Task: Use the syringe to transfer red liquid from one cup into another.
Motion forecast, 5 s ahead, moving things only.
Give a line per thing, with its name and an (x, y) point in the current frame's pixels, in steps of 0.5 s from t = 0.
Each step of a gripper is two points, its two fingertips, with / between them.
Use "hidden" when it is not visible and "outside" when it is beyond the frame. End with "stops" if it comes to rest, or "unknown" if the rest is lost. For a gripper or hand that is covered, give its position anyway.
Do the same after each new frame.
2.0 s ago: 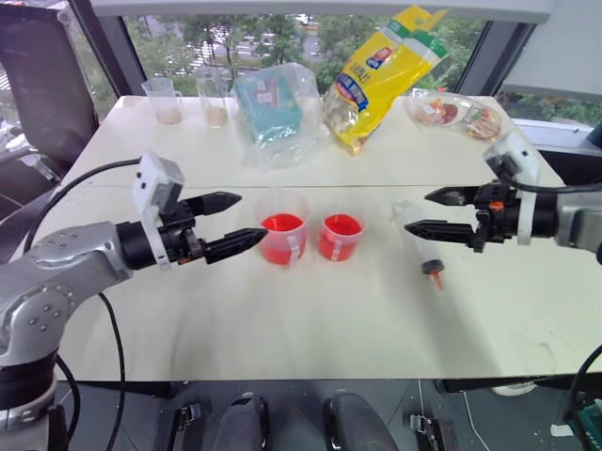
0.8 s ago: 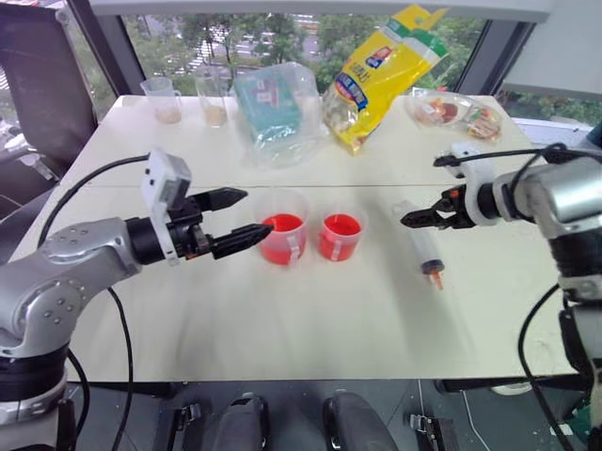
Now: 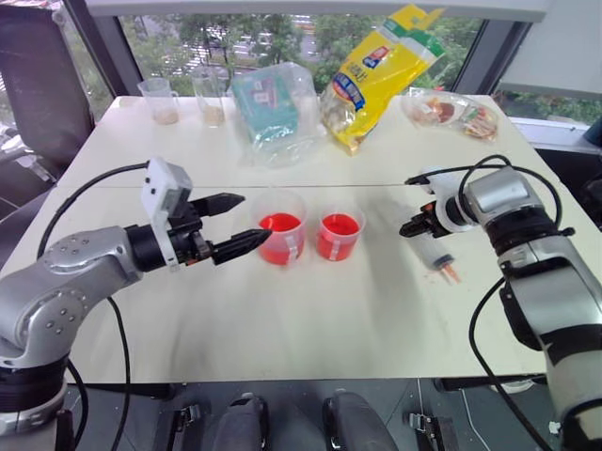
clear plastic syringe: (423, 240) (384, 148) (300, 124) (286, 169) (281, 197) (278, 210) (278, 210) (279, 205) (279, 201) (279, 196) (282, 164)
left gripper: (273, 231)/(245, 198) (258, 204)/(230, 171) (248, 185)/(221, 150) (262, 191)/(237, 157) (276, 204)/(254, 170) (287, 201)/(268, 174) (290, 184)/(280, 172) (288, 171)/(281, 165) (287, 157)/(280, 154) (281, 157)/(272, 150) (261, 178)/(243, 157)
right gripper: (399, 233)/(420, 225) (364, 142)/(388, 134) (278, 116)/(312, 110) (267, 163)/(296, 151) (265, 195)/(290, 179) (261, 209)/(286, 192) (260, 209)/(286, 193) (262, 204)/(288, 188) (262, 201)/(289, 186) (261, 199)/(288, 183) (263, 171)/(291, 155)

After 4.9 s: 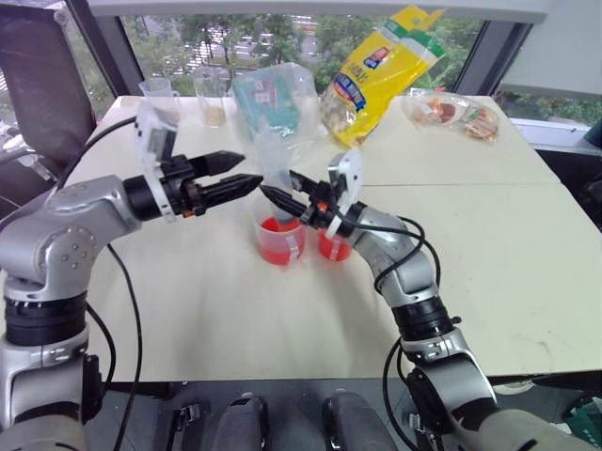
clear plastic syringe: (277, 179) (301, 121) (332, 139) (348, 152) (348, 155) (349, 158) (350, 160) (348, 163) (346, 167) (354, 140) (376, 117)
left gripper: (263, 178)/(245, 157) (262, 173)/(244, 153) (309, 146)/(293, 121) (350, 119)/(336, 92) (368, 119)/(352, 93) (372, 115)/(358, 97) (368, 108)/(358, 101) (364, 113)/(356, 108) (361, 121)/(353, 115) (347, 147)/(330, 122) (308, 176)/(286, 144)
right gripper: (260, 186)/(286, 169) (278, 128)/(312, 116) (311, 143)/(343, 131) (326, 154)/(358, 144) (326, 159)/(358, 148) (328, 162)/(360, 150) (329, 162)/(361, 150) (328, 162)/(359, 150) (325, 162)/(357, 150) (332, 132)/(367, 121) (354, 105)/(390, 96)

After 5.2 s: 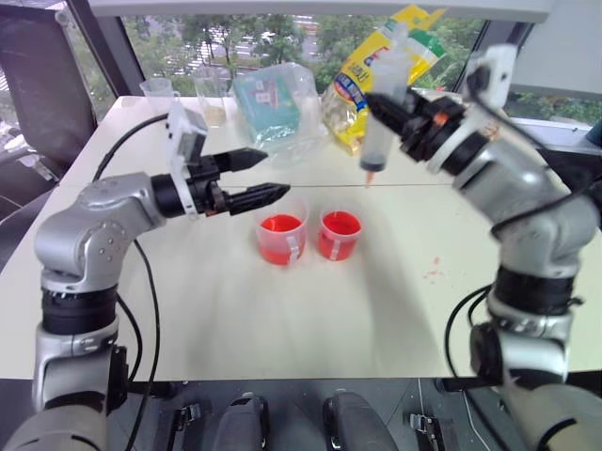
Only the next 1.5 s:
clear plastic syringe: (385, 110) (428, 195) (422, 231) (422, 231)
left gripper: (291, 187)/(268, 155) (286, 220)/(263, 186) (283, 233)/(258, 197) (279, 238)/(253, 203)
right gripper: (364, 96)/(400, 88) (408, 185)/(431, 178) (400, 216)/(423, 209) (395, 207)/(421, 202)

